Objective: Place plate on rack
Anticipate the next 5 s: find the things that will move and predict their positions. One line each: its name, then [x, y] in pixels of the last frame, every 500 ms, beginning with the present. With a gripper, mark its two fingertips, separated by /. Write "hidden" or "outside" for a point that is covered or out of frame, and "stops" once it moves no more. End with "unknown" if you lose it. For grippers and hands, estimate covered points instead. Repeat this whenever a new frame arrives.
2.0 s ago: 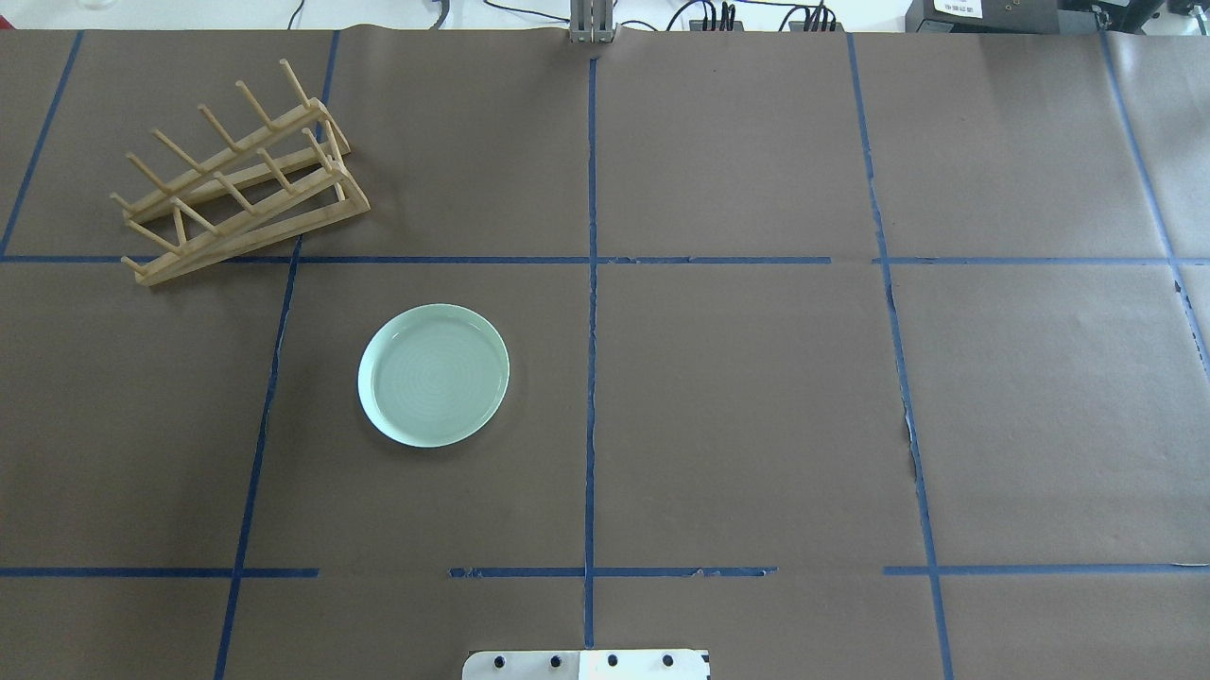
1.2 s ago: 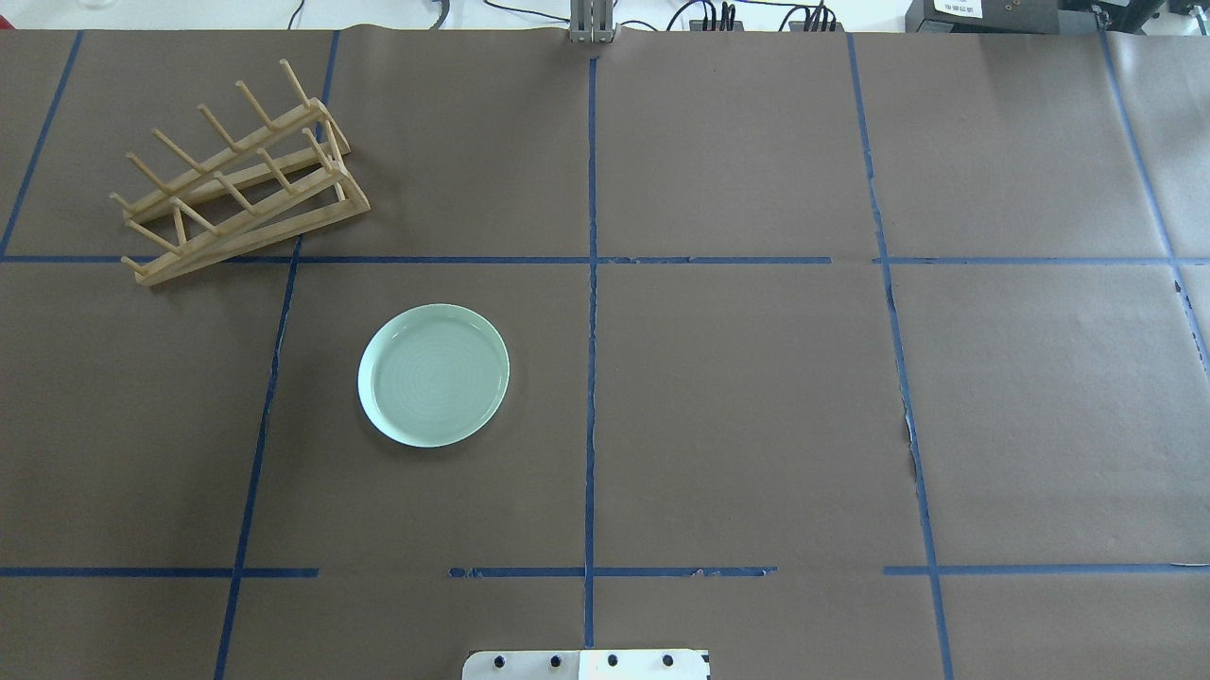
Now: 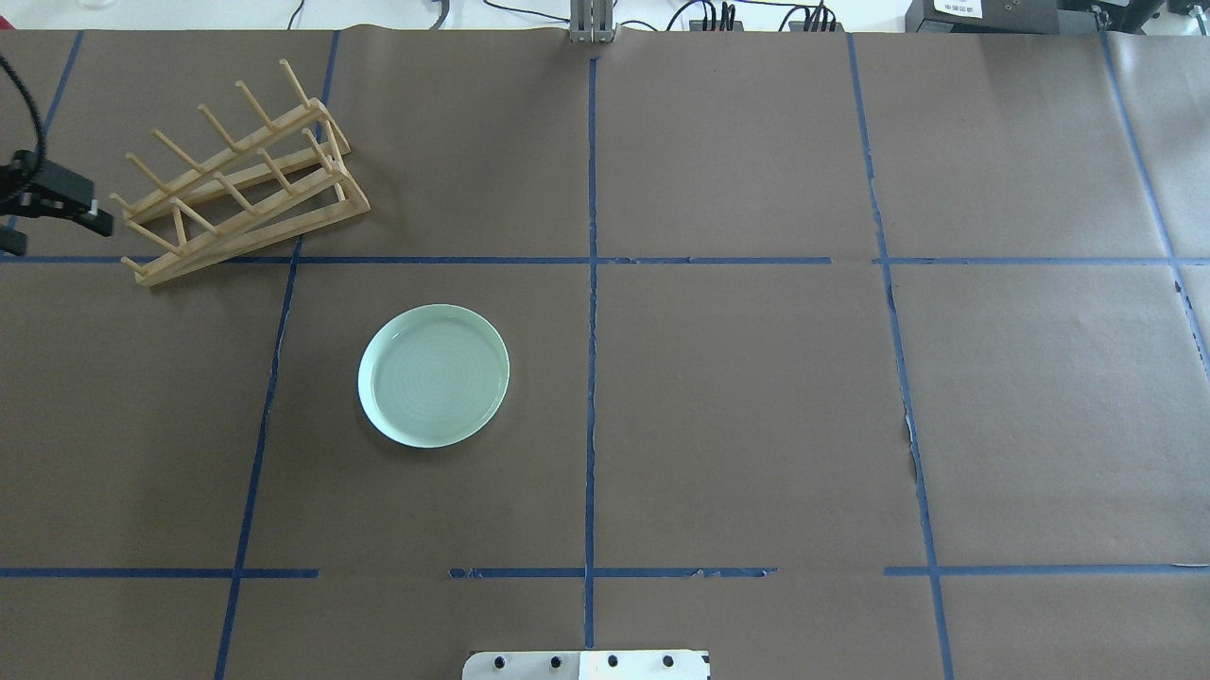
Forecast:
pale green plate: [433, 376] [433, 376] [433, 376] [433, 376] [429, 370] [423, 355] [430, 287] [360, 148] [275, 52] [248, 30] [230, 17]
robot's left gripper: [26, 247]/[107, 230] [260, 299]/[339, 278] [403, 335]/[474, 319] [453, 348]/[519, 335] [465, 348]/[507, 339] [488, 342]/[494, 340] [503, 266]/[505, 266] [430, 72]/[432, 70] outside outside outside

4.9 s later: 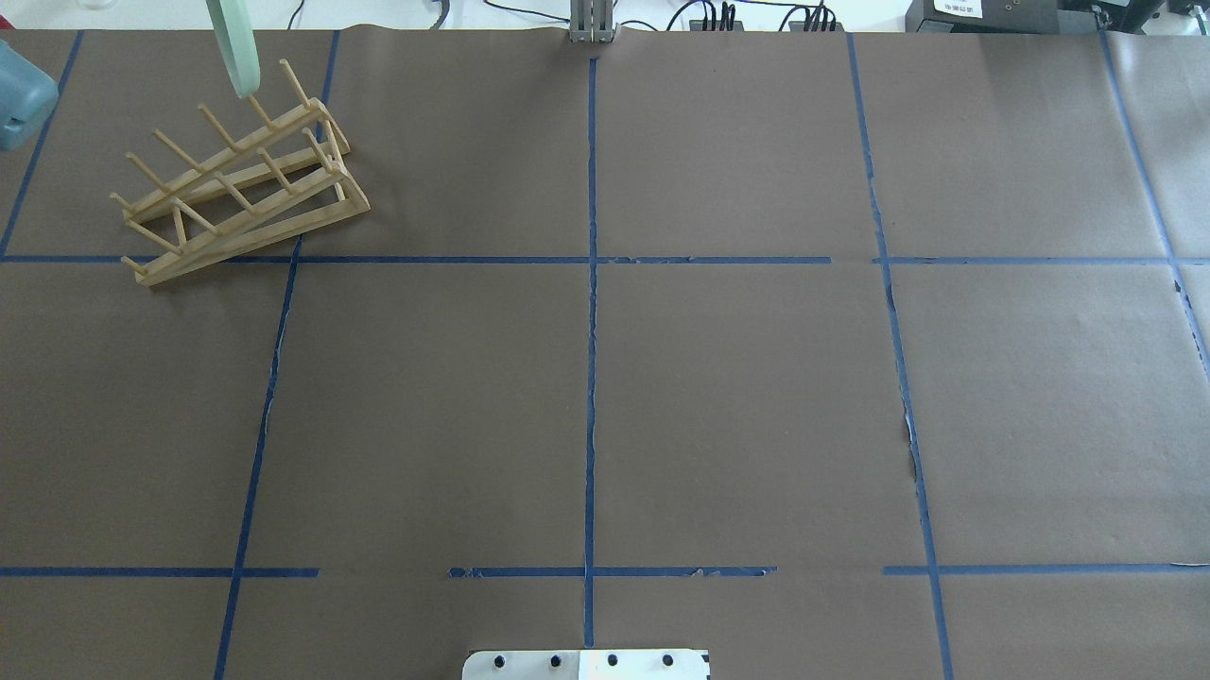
pale green plate: [227, 13] [242, 30] [255, 48] [250, 74] [255, 81] [263, 78] [274, 89] [278, 98] [281, 106] stops
robot's left gripper: outside outside [250, 1]/outside [245, 34]/[246, 33] [252, 44]/[253, 43] [263, 46]/[264, 45] [279, 57]/[280, 56] [279, 62]/[280, 60] [270, 70]/[283, 52] [236, 60]/[262, 23] [128, 69]/[159, 47]

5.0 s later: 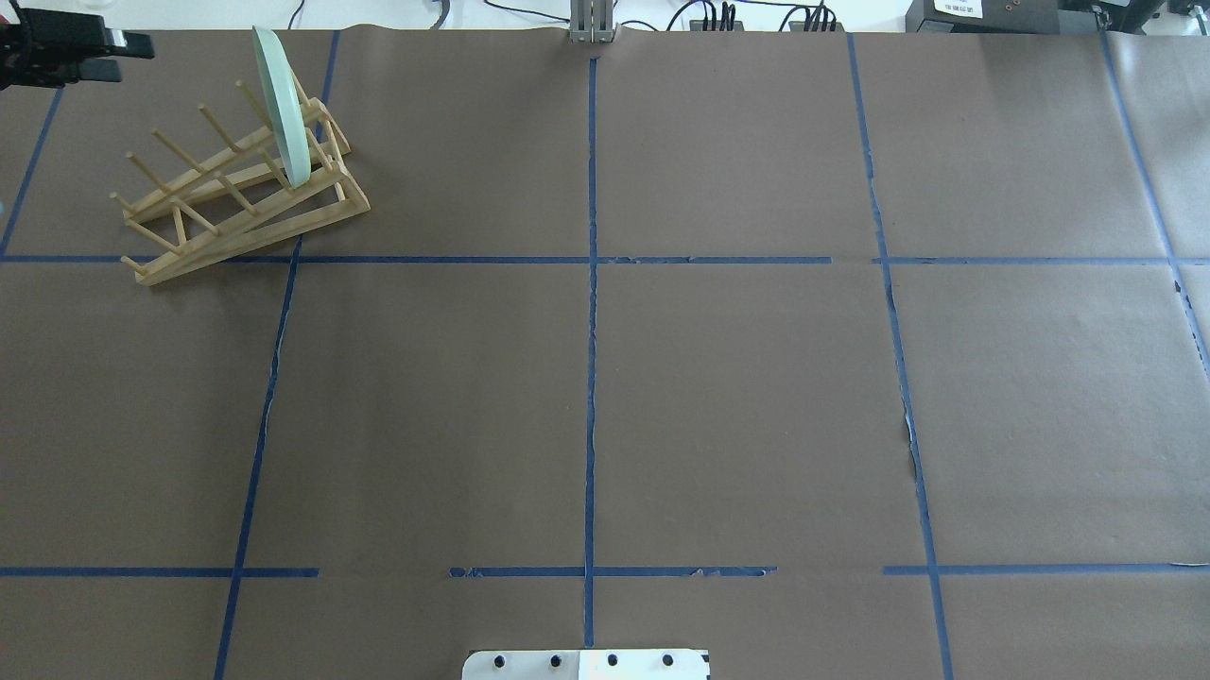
robot's left gripper: [118, 72]/[150, 51] outside/[0, 120] outside outside outside outside outside outside outside outside outside

